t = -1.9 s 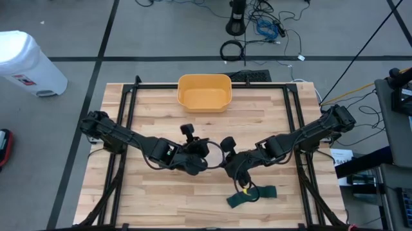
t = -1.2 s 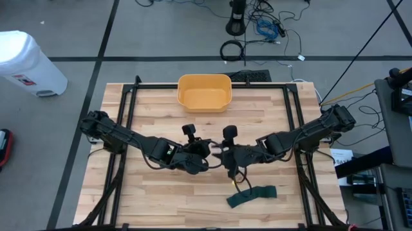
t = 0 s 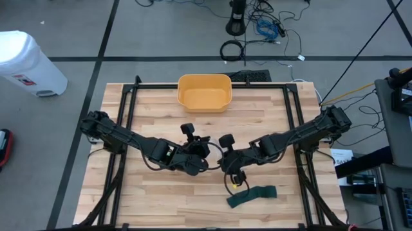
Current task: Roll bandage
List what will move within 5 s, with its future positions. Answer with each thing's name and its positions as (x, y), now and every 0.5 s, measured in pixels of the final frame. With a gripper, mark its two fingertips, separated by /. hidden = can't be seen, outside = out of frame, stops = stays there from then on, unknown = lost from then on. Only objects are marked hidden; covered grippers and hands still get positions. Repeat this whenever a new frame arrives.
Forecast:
clear plastic bag: (214, 149) (212, 146) (209, 143) (207, 142) (205, 142) (204, 142) (204, 142) (204, 142) (204, 142) (202, 143) (201, 146)
robot's left gripper: (210, 136)/(210, 136) (203, 132)/(203, 132) (199, 131)/(199, 131) (196, 130)/(196, 130) (195, 133)/(195, 133) (195, 133)/(195, 133) (195, 134)/(195, 134) (195, 134)/(195, 134) (195, 134)/(195, 134) (192, 134)/(192, 134) (192, 137)/(192, 137)
robot's right gripper: (217, 162)/(217, 162) (218, 165)/(217, 159) (219, 179)/(218, 171) (197, 186)/(198, 180) (191, 179)/(195, 171) (191, 174)/(196, 165) (188, 172)/(192, 162) (185, 172)/(187, 167) (185, 170)/(185, 169) (187, 180)/(187, 178) (204, 177)/(204, 175)

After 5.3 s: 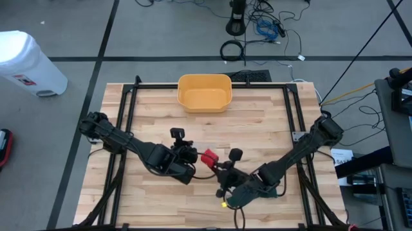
red bandage roll: (209, 158) (204, 150) (203, 152) (203, 154) (203, 152) (203, 148) (204, 150) (203, 153) (205, 149) stops
robot's right gripper: (208, 164)/(209, 162) (203, 155)/(204, 153) (201, 157)/(202, 155) (201, 162)/(202, 160) (202, 158)/(203, 156) (202, 155)/(203, 153) (203, 155)/(203, 154) (201, 157)/(202, 156) (205, 155)/(206, 153) (205, 152)/(206, 150) (206, 156)/(207, 154)

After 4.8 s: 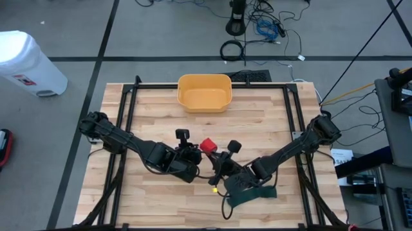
clear plastic bag: (207, 151) (207, 151) (207, 151) (206, 149) (206, 150) (207, 149) (206, 144) (204, 143) (201, 139) stops
red bandage roll: (208, 146) (207, 149) (206, 152) (205, 151) (203, 154) (203, 154) (203, 155) (202, 155) (203, 154) (204, 153) (207, 153)
robot's left gripper: (198, 144)/(198, 145) (198, 144)/(198, 144) (198, 144)/(198, 144) (198, 144)/(198, 144) (198, 144)/(198, 144) (198, 144)/(198, 144) (198, 145)/(198, 145) (198, 147)/(198, 147) (199, 153)/(199, 153) (197, 154)/(197, 154) (196, 157)/(196, 157)
robot's right gripper: (207, 152)/(207, 151) (206, 163)/(207, 161) (204, 160)/(205, 158) (204, 157)/(205, 155) (203, 160)/(204, 158) (202, 161)/(202, 159) (202, 160)/(203, 158) (200, 161)/(201, 159) (201, 156)/(202, 155) (201, 160)/(202, 159) (207, 157)/(208, 156)

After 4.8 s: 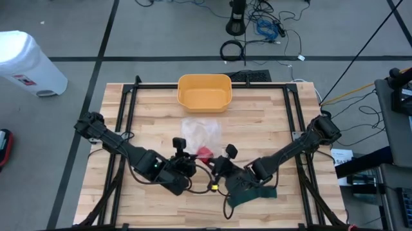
clear plastic bag: (202, 137) (202, 136) (200, 136) (198, 142) (197, 148) (197, 153) (195, 156) (193, 158) (194, 159) (189, 158) (186, 150)
red bandage roll: (205, 155) (209, 151) (207, 154) (204, 151) (203, 155) (202, 159) (200, 163) (196, 166) (196, 167) (194, 167) (193, 156)
robot's left gripper: (197, 155)/(197, 155) (197, 158)/(197, 158) (198, 159)/(198, 159) (200, 163)/(200, 163) (200, 162)/(200, 162) (199, 163)/(199, 163) (202, 165)/(202, 165) (203, 167)/(203, 167) (203, 168)/(203, 168) (202, 167)/(202, 167) (202, 173)/(202, 173)
robot's right gripper: (203, 160)/(204, 158) (207, 156)/(209, 155) (205, 160)/(206, 159) (202, 157)/(203, 155) (200, 160)/(201, 158) (202, 160)/(203, 159) (197, 168)/(197, 166) (197, 174)/(197, 172) (196, 174)/(196, 172) (193, 173)/(194, 171) (192, 164)/(192, 162)

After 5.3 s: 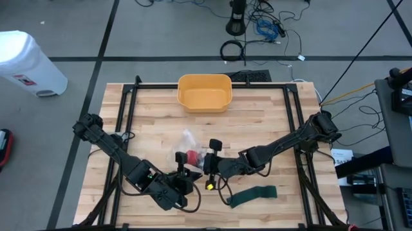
clear plastic bag: (188, 151) (198, 162) (205, 168) (209, 171) (205, 170) (192, 152) (189, 152) (189, 152) (188, 150) (187, 152) (189, 157)
red bandage roll: (192, 158) (195, 166) (203, 169) (205, 170) (197, 171) (185, 153) (180, 156) (180, 155) (181, 152) stops
robot's left gripper: (202, 174)/(202, 174) (202, 174)/(202, 174) (202, 173)/(202, 173) (202, 174)/(202, 174) (195, 162)/(195, 162) (181, 143)/(181, 143) (177, 149)/(177, 149) (178, 150)/(178, 150) (175, 139)/(175, 139) (176, 150)/(178, 154) (182, 155)/(184, 162)
robot's right gripper: (192, 164)/(193, 161) (193, 172)/(194, 161) (207, 180)/(207, 167) (216, 185)/(214, 175) (223, 189)/(221, 179) (238, 195)/(235, 184) (240, 192)/(238, 182) (245, 196)/(243, 186) (245, 197)/(244, 186) (243, 193)/(242, 183) (253, 193)/(254, 183)

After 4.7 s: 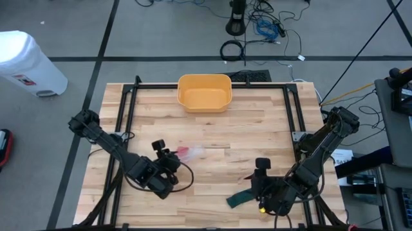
clear plastic bag: (187, 154) (191, 160) (191, 175) stops
robot's left gripper: (178, 151)/(180, 158) (184, 158)/(186, 166) (195, 164)/(197, 172) (198, 164)/(200, 173) (199, 166)/(201, 174) (199, 164)/(201, 173) (201, 158)/(203, 166) (202, 158)/(204, 167) stops
robot's right gripper: (245, 191)/(245, 180) (257, 201)/(258, 190) (267, 209)/(269, 195) (276, 201)/(280, 190) (277, 203)/(283, 194) (277, 203)/(285, 195) (275, 201)/(283, 193) (272, 188)/(281, 181) (273, 186)/(282, 179) (276, 195)/(282, 186) (277, 196)/(283, 186)

